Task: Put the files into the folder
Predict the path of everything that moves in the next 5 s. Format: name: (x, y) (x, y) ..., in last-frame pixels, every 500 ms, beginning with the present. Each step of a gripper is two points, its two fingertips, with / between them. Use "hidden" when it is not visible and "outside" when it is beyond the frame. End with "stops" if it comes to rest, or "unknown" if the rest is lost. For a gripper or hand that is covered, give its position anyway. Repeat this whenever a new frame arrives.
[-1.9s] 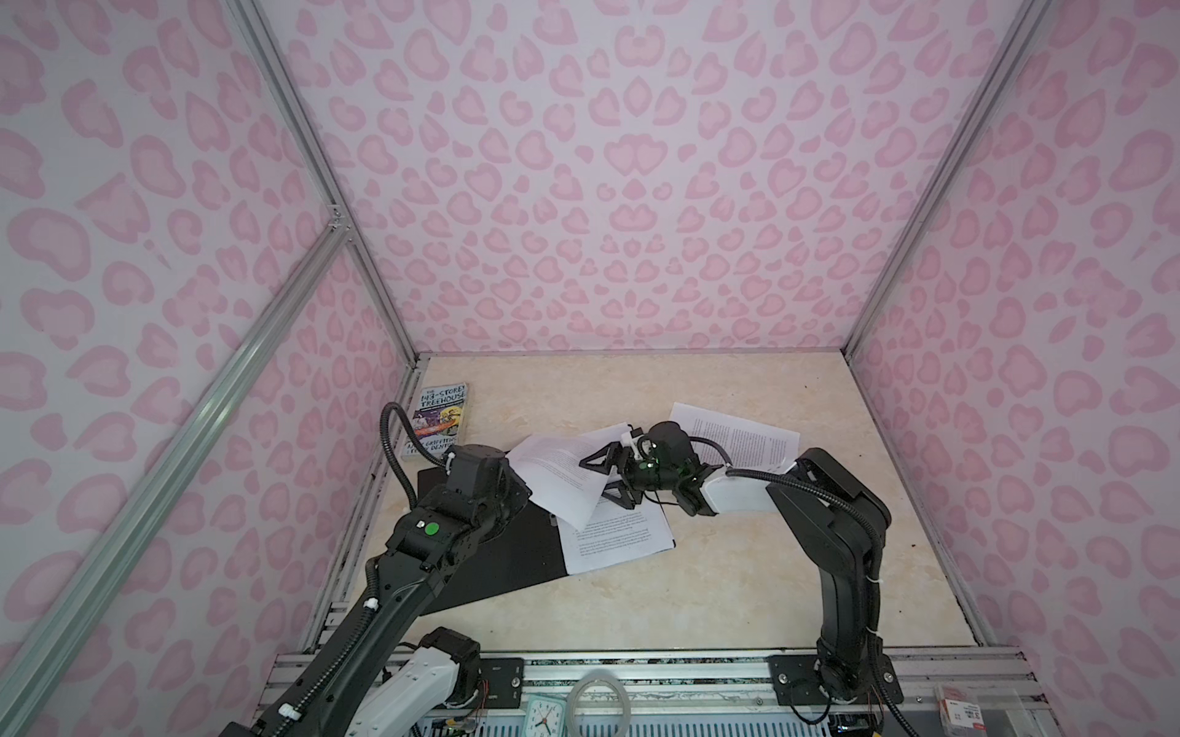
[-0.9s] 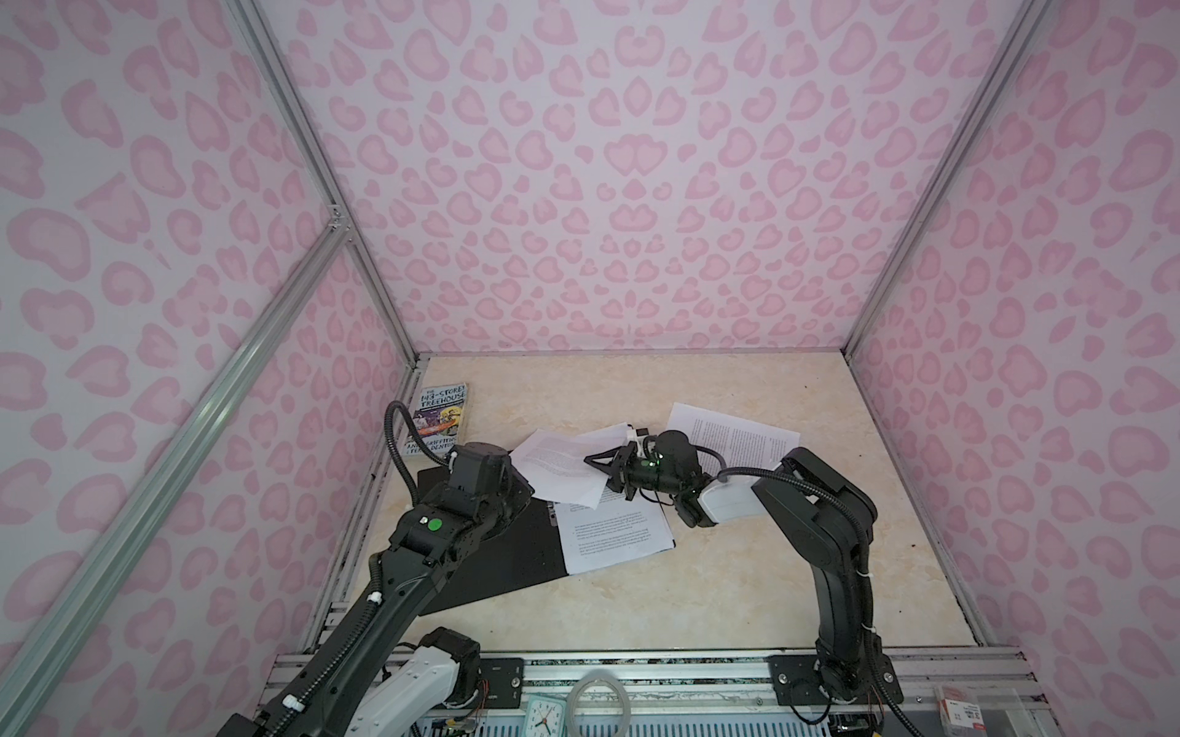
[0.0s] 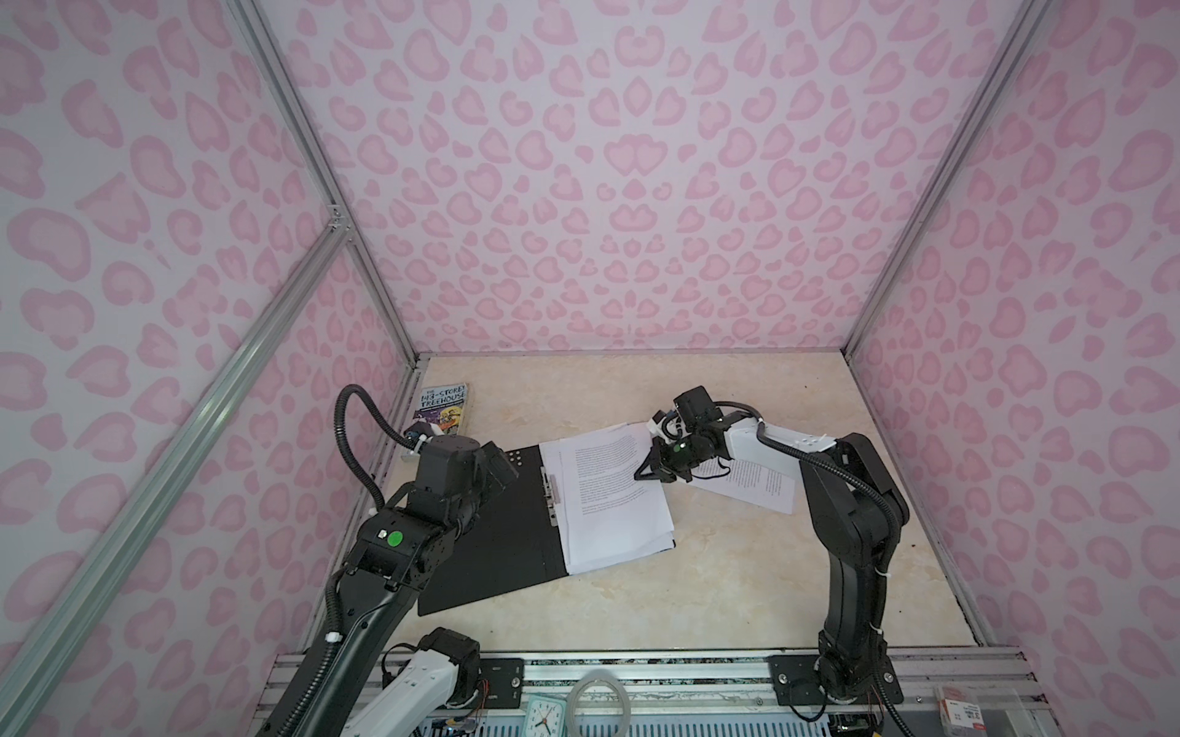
printed paper sheet: (728, 457) (728, 457) (728, 457) (728, 457) (728, 457) (728, 457) (728, 457) (728, 457) (738, 461) (784, 482) (813, 491)
robot's left gripper: (458, 484)/(502, 452) (511, 468)/(552, 446) (520, 474)/(559, 451) (522, 475)/(561, 452) (523, 476)/(562, 453) (523, 476)/(562, 453) (523, 476)/(562, 453) (522, 475)/(561, 453) (535, 468)/(573, 445) (546, 462)/(582, 439) (581, 460)/(620, 444)
robot's right gripper: (634, 477)/(634, 477) (634, 467)/(635, 467) (623, 476)/(624, 476) (621, 474)/(622, 474) (619, 476)/(620, 476) (619, 478)/(620, 478) (615, 476)/(628, 478) (666, 457)/(692, 463) (655, 444)/(681, 452) (682, 478)/(706, 489) (767, 454)/(792, 475)

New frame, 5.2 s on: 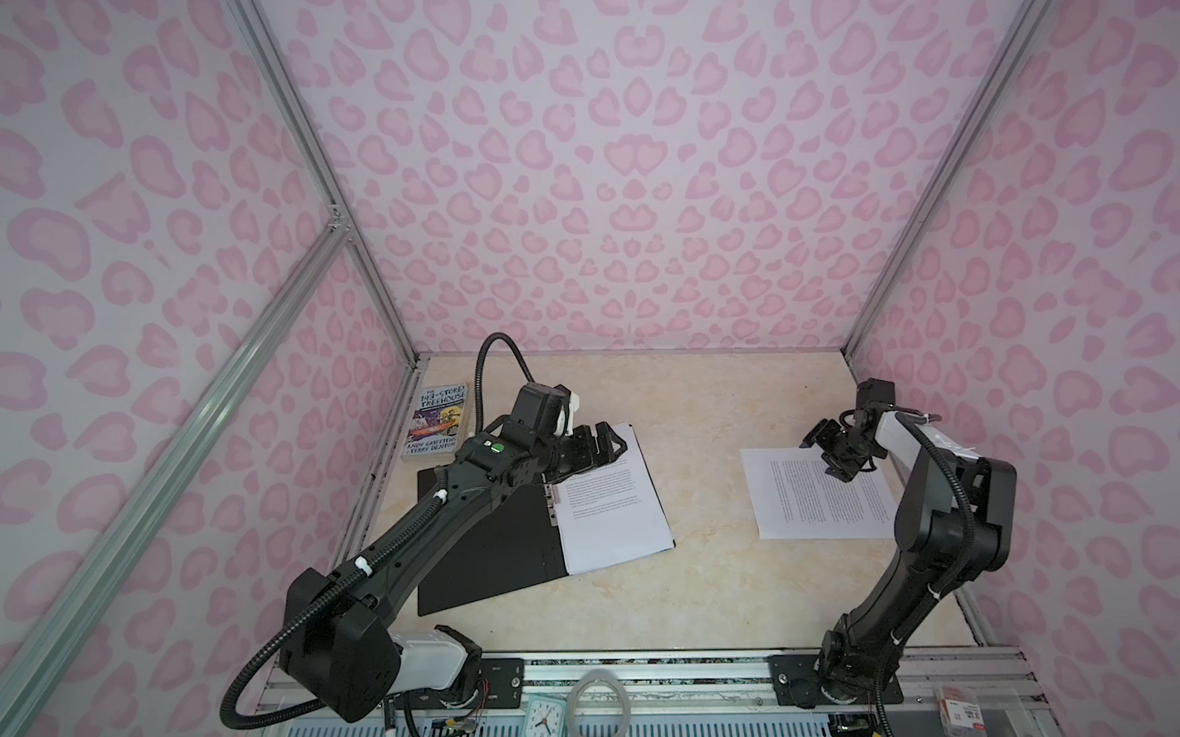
printed paper sheet: (820, 492) (802, 489) (756, 494) (756, 494) (756, 494) (756, 493) (756, 490) (755, 489) (755, 489) (753, 481) (746, 442)
robot's left gripper: (587, 462)/(626, 446) (591, 463)/(629, 448) (625, 474)/(664, 464) (690, 490)/(730, 488) (714, 500)/(754, 498) (710, 507)/(748, 503) (714, 509)/(752, 503) (714, 508)/(752, 503) (710, 498)/(749, 493) (729, 430)/(765, 436) (680, 370)/(721, 397)
robot's right gripper: (801, 446)/(824, 469) (774, 435)/(799, 452) (728, 419)/(751, 436) (777, 461)/(801, 483) (815, 448)/(837, 473) (809, 446)/(827, 470) (786, 462)/(805, 492) (771, 480)/(783, 500) (780, 491)/(780, 492) (781, 489)/(782, 489) (775, 435)/(776, 435)

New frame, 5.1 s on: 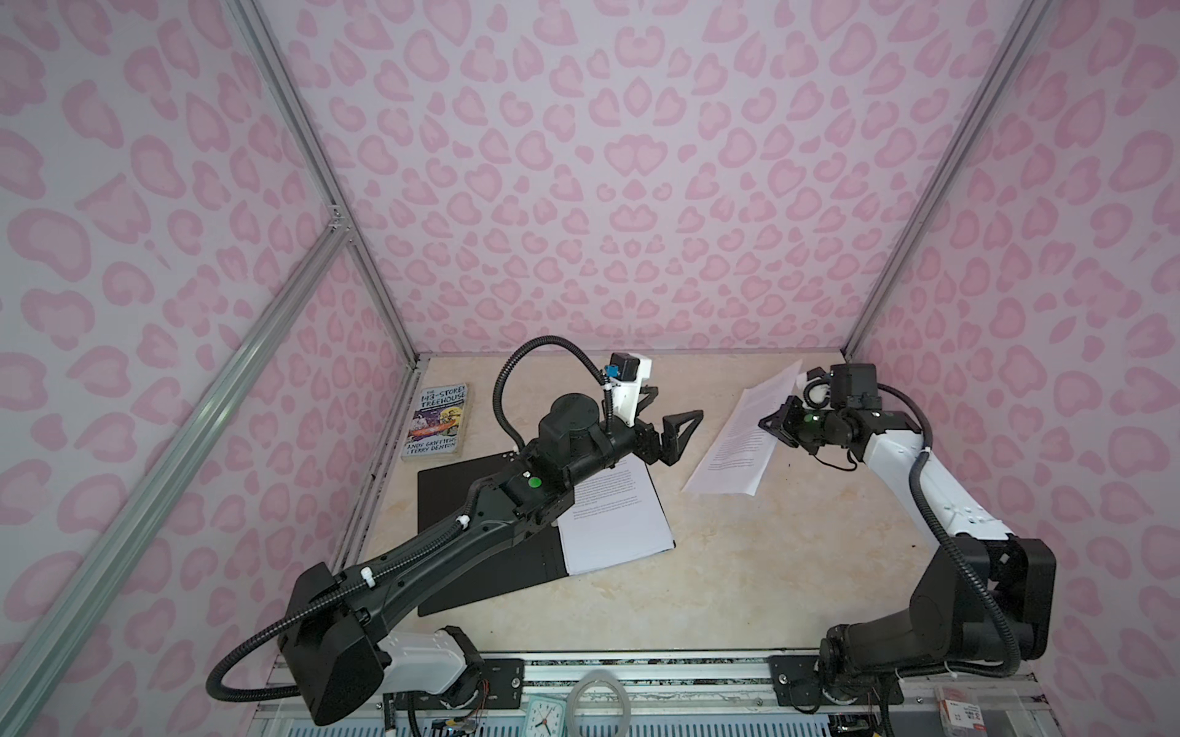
printed paper sheet: (745, 435) (650, 440) (618, 472) (613, 487) (607, 488) stops
robot's left gripper: (658, 389)/(700, 412) (522, 436)/(567, 425) (511, 457)/(556, 442) (515, 473)/(560, 459) (520, 475)/(565, 462) (523, 475)/(568, 463) (524, 475)/(569, 463) (525, 476)/(570, 463) (526, 476)/(571, 464) (525, 484)/(568, 470) (531, 486)/(565, 466)
robot's right gripper: (759, 423)/(760, 424) (635, 406)/(636, 407) (645, 461)/(646, 461) (627, 459)/(628, 459) (622, 467)/(623, 467) (621, 471)/(621, 471) (619, 473)/(619, 473) (617, 475)/(617, 475) (615, 476)/(617, 476) (611, 466)/(635, 467) (640, 471)/(676, 474)

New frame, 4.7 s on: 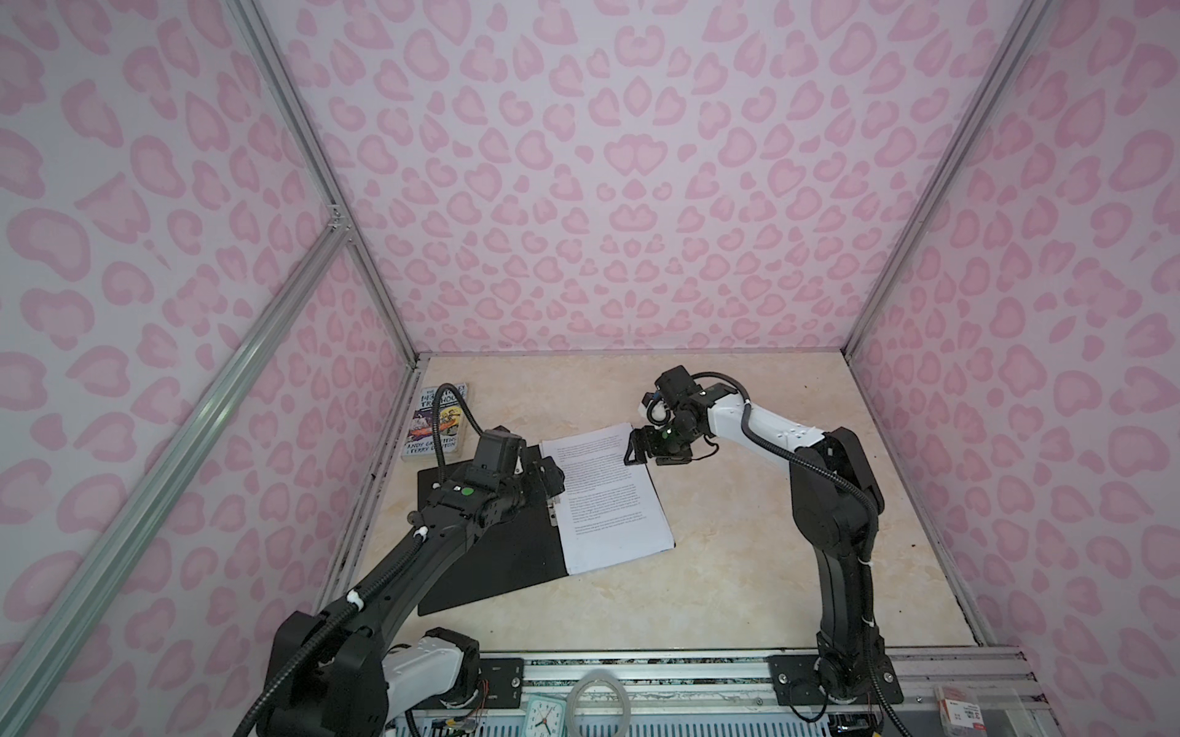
robot's left gripper: (523, 493)/(563, 475) (532, 477)/(564, 456) (540, 470)/(567, 448) (545, 471)/(571, 449) (548, 462)/(572, 441) (554, 476)/(578, 455) (553, 458)/(577, 439) (496, 505)/(534, 479) (488, 548)/(527, 521) (487, 533)/(527, 506) (485, 534)/(525, 508)
robot's right gripper: (625, 462)/(655, 463) (646, 478)/(683, 482) (655, 482)/(691, 489) (655, 480)/(690, 489) (656, 480)/(691, 490) (655, 456)/(689, 468) (667, 428)/(699, 449) (598, 437)/(624, 456) (547, 474)/(559, 485) (535, 482)/(542, 489) (539, 487)/(545, 493)

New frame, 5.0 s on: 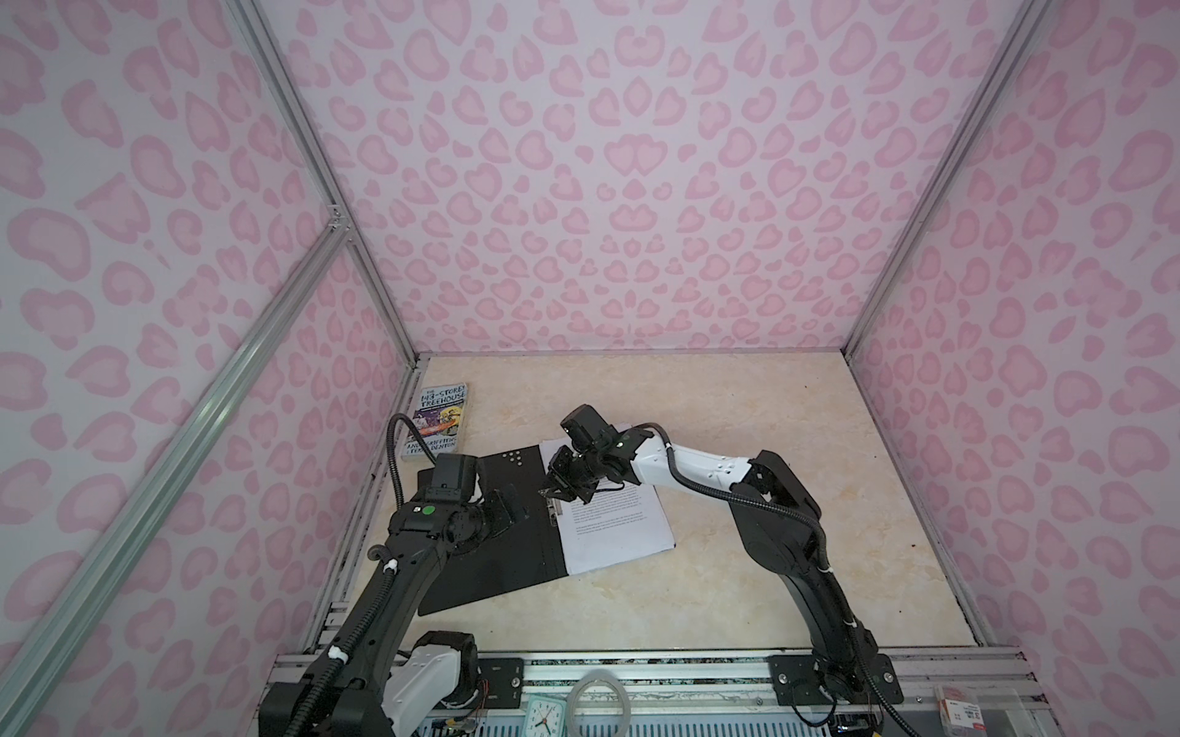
printed paper sheet: (607, 496) (607, 496) (607, 496) (604, 493) (617, 485) (657, 464) (679, 456) stops
black folder with metal clip: (542, 512) (542, 512) (542, 512) (540, 512) (552, 505) (598, 484) (622, 478) stops
robot's left gripper: (485, 534)/(525, 508) (484, 534)/(524, 508) (483, 533)/(523, 507) (483, 532)/(523, 506) (492, 533)/(531, 508) (537, 516)/(573, 496) (553, 496)/(586, 474) stops
robot's right gripper: (539, 487)/(545, 493) (537, 488)/(543, 494) (538, 491)/(542, 496) (541, 496)/(543, 498) (559, 490)/(560, 491) (603, 462)/(603, 463) (637, 467)/(638, 468) (645, 475)/(645, 476) (651, 485)/(652, 486) stops

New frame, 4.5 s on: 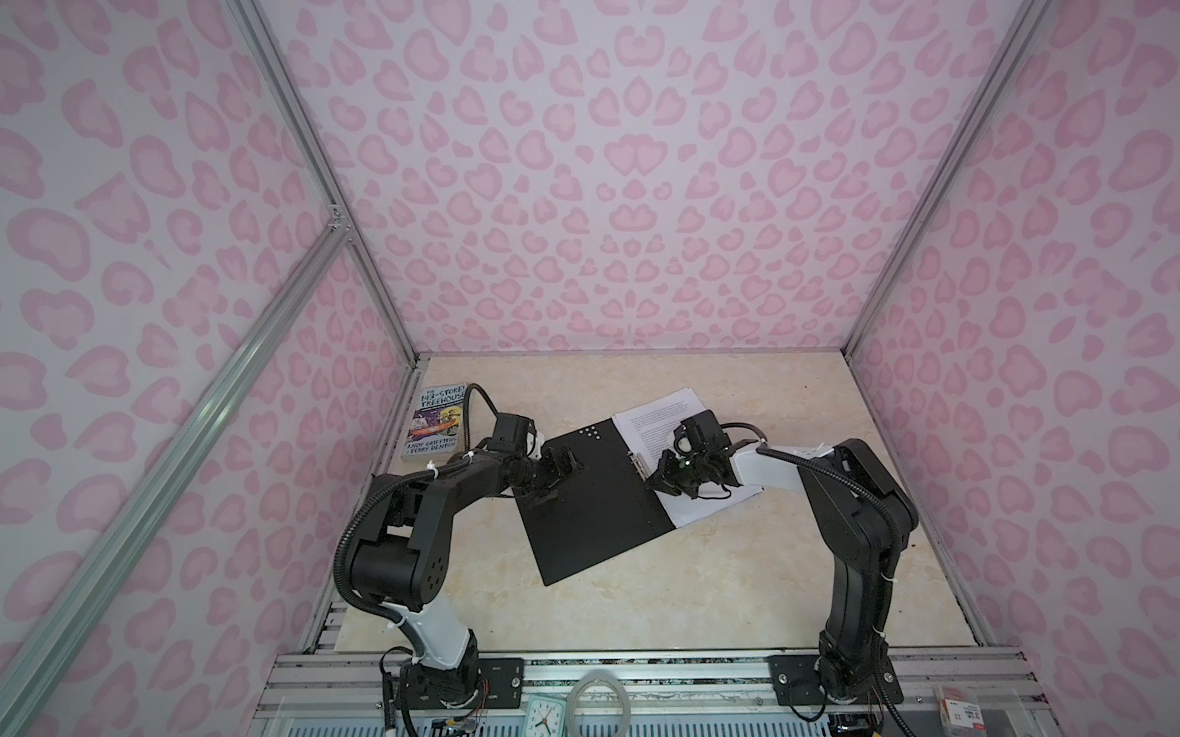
printed paper sheet: (684, 455) (684, 456) (684, 456) (684, 457) (684, 457) (684, 453) (680, 440) (655, 448) stops
black folder with metal clip: (627, 475) (626, 476) (626, 477) (625, 477) (625, 477) (626, 473) (624, 451) (597, 437) stops
robot's left gripper: (555, 498)/(584, 474) (554, 495)/(584, 471) (553, 492)/(584, 470) (549, 446)/(581, 425) (511, 548)/(546, 516) (525, 541)/(559, 513) (532, 492)/(561, 468) (565, 436)/(587, 417) (534, 473)/(562, 447) (537, 498)/(567, 474) (538, 506)/(571, 484)
robot's right gripper: (652, 489)/(652, 490) (644, 485)/(644, 485) (638, 484)/(643, 488) (651, 412)/(671, 425) (717, 445)/(752, 464) (713, 456)/(746, 474) (707, 454)/(744, 464) (690, 453)/(723, 467) (635, 437)/(668, 440) (603, 431)/(618, 433) (600, 433)/(609, 436)

